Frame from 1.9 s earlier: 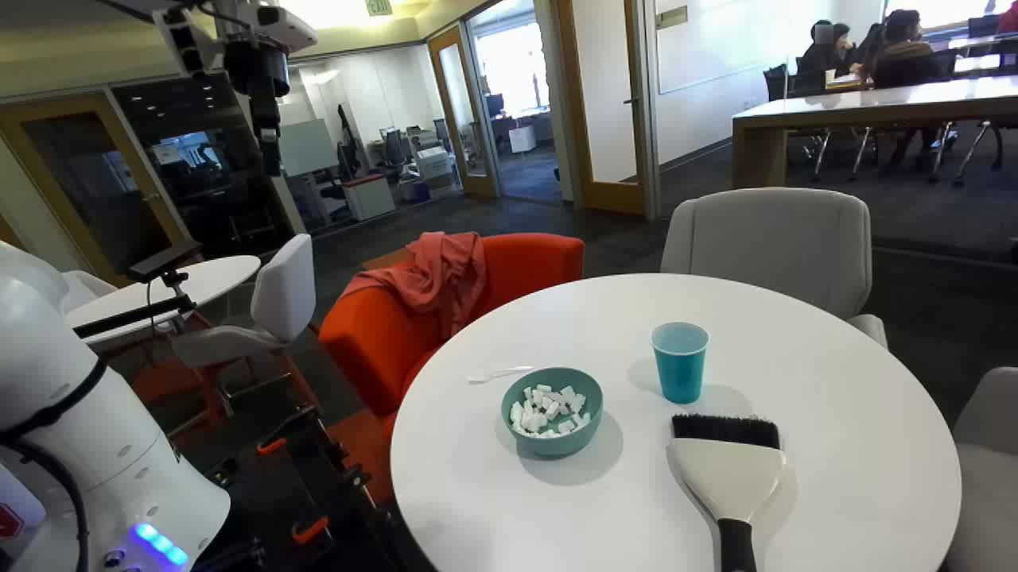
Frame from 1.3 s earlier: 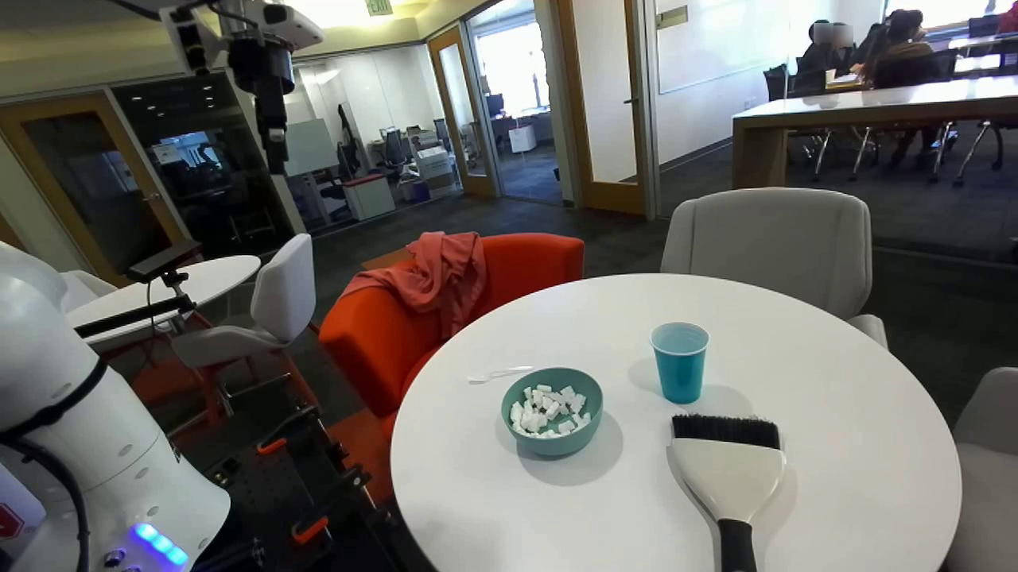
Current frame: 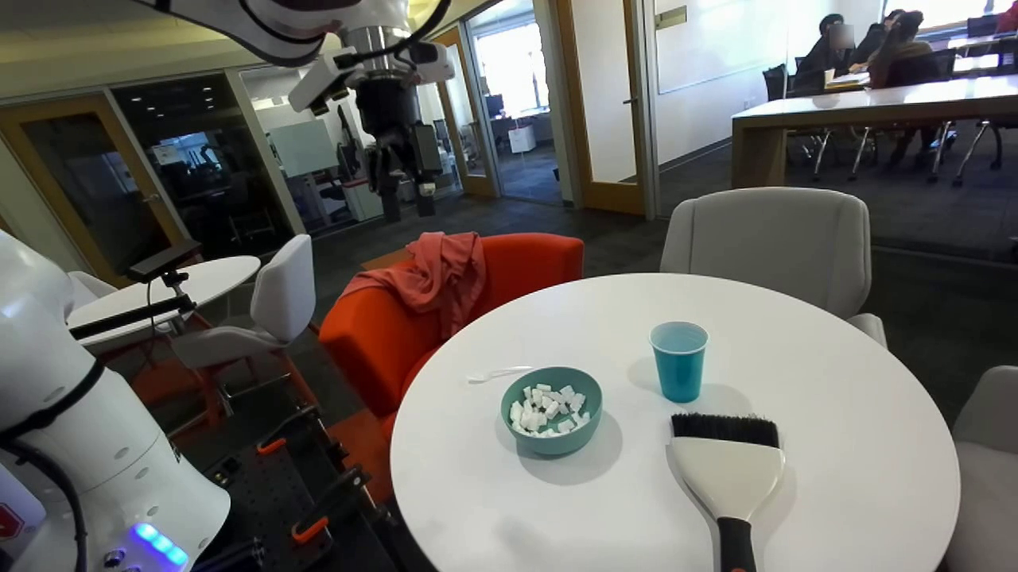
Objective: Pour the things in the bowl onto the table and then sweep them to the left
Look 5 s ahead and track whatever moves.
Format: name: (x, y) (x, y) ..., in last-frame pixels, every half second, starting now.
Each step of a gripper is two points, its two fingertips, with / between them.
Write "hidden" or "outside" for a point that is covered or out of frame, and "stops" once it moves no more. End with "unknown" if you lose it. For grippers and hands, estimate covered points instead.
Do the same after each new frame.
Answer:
teal bowl: (552, 411) (552, 411) (552, 411) (552, 411) (552, 411) (552, 411) (557, 410) (556, 408) (543, 406) (531, 404) (539, 391)
gripper: (430, 216)/(397, 222) (462, 227)/(426, 231) (542, 299)/(494, 295) (589, 371)/(532, 365) (599, 370)/(543, 364) (625, 398)/(572, 388) (633, 409)/(596, 401) (618, 407)/(611, 406) (603, 399)/(599, 398) (579, 402)/(575, 401) (580, 378)/(577, 379)

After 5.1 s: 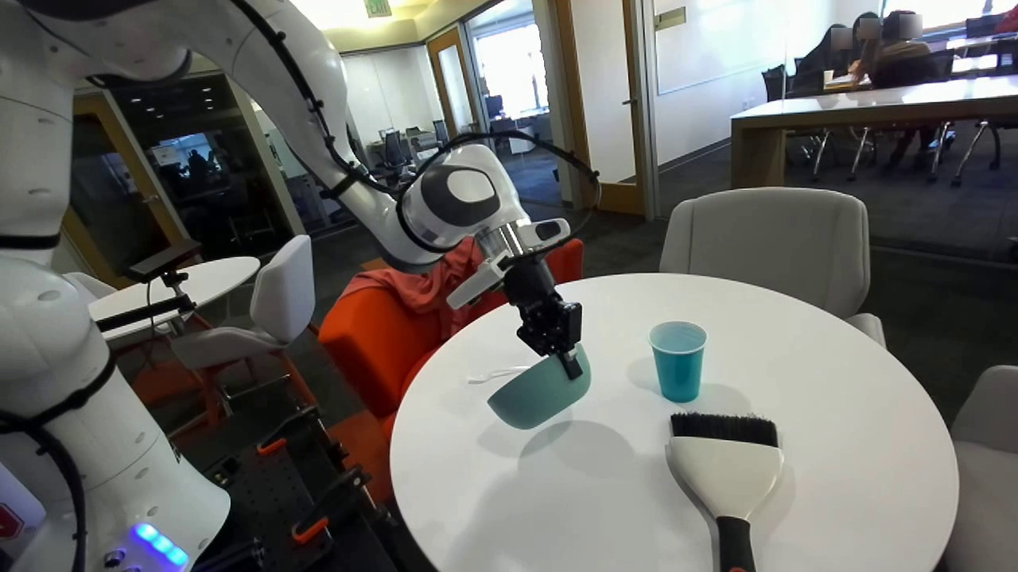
teal bowl: (541, 389) (521, 384) (503, 380) (502, 387) (517, 384) (541, 379) (555, 369) (564, 360) (573, 352) (587, 330) (581, 308)
small white foam pieces: hidden hidden hidden (516, 473) (530, 500) stops
gripper: (578, 374)/(575, 375) (542, 364)/(540, 366) (510, 342)/(510, 346) (507, 335)/(507, 340) (531, 319)/(530, 324) (564, 330)/(562, 335) (575, 333)/(574, 336) (595, 323)/(593, 326) (600, 329)/(598, 331) (615, 317)/(613, 318) (609, 294)/(606, 295)

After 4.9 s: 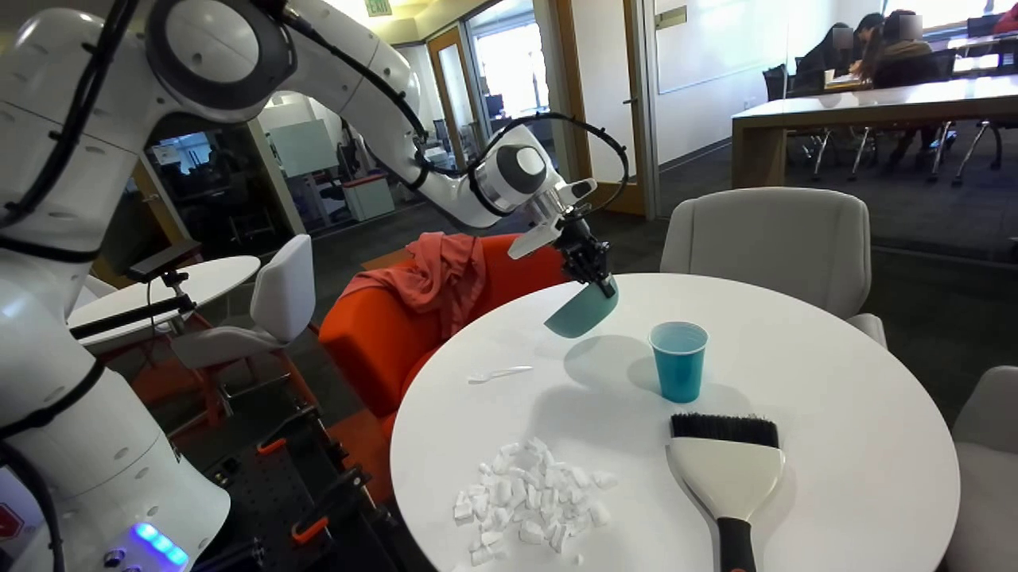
gripper: (611, 295)/(609, 295) (601, 296)/(598, 297) (605, 305)/(602, 305) (613, 308)/(595, 309) (617, 291)/(579, 294) (596, 271)/(556, 277) (582, 274)/(537, 284) (625, 307)/(566, 319) (662, 353)/(593, 360) (672, 364)/(600, 370) (747, 426)/(659, 430)

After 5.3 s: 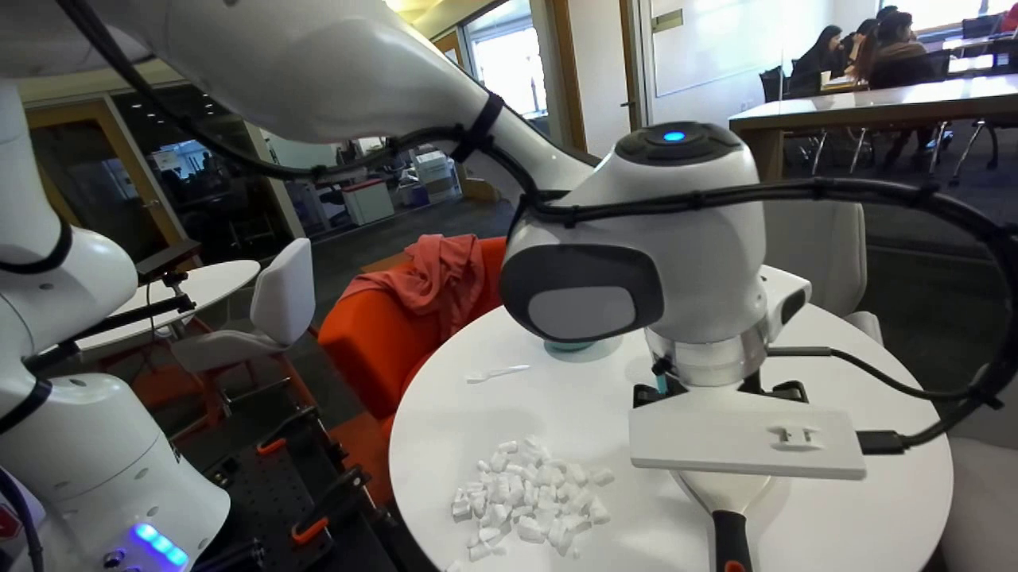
gripper: (773, 459)/(680, 457) (778, 469)/(686, 464) (772, 496)/(687, 489) (780, 508)/(698, 499) (786, 519)/(705, 509) (785, 532)/(704, 519) (774, 537)/(717, 527) (766, 529)/(726, 523) (760, 527)/(725, 521) (756, 502)/(719, 498) (737, 459)/(700, 455)

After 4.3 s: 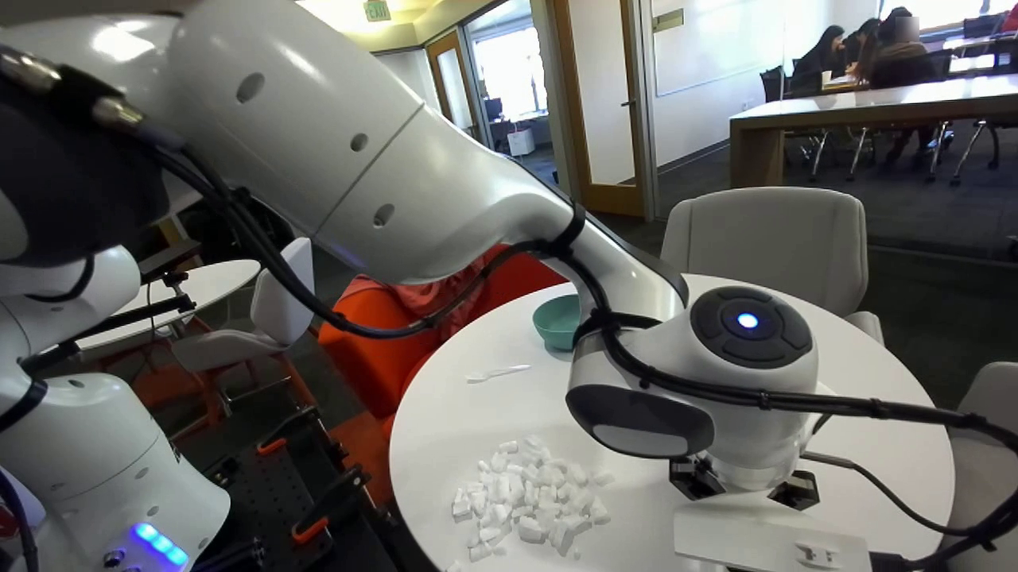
gripper: (757, 515)/(721, 510) (744, 473)/(706, 468) (729, 435)/(691, 431) (730, 450)/(677, 444) (736, 505)/(650, 502) (735, 539)/(651, 527) (763, 562)/(676, 540) (757, 562)/(682, 543) (736, 548)/(702, 540) (744, 531)/(710, 524) (738, 493)/(701, 489)

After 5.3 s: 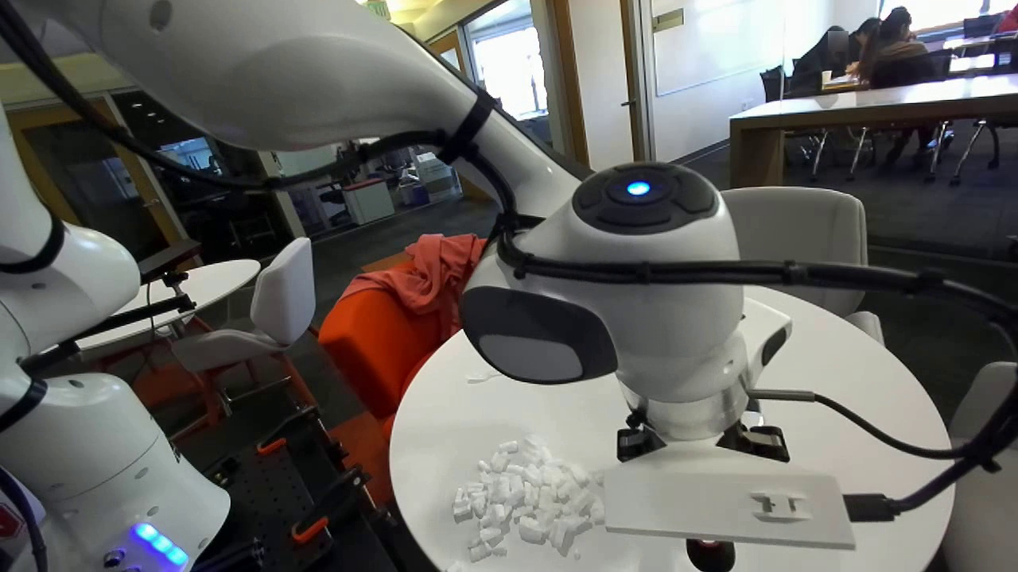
white hand brush with black bristles: (700, 467) (697, 449) (700, 437) (701, 460) (714, 496) (699, 494) (680, 494) (661, 493) (647, 497) (650, 526) (626, 540)
gripper: (729, 495)/(691, 494) (728, 492)/(687, 496) (729, 480)/(688, 484) (723, 506)/(681, 502) (708, 540)/(668, 522) (676, 517)/(643, 496) (627, 469)/(608, 443) (591, 472)/(583, 445) (589, 485)/(583, 457) (583, 511)/(590, 480) (550, 509)/(564, 482)

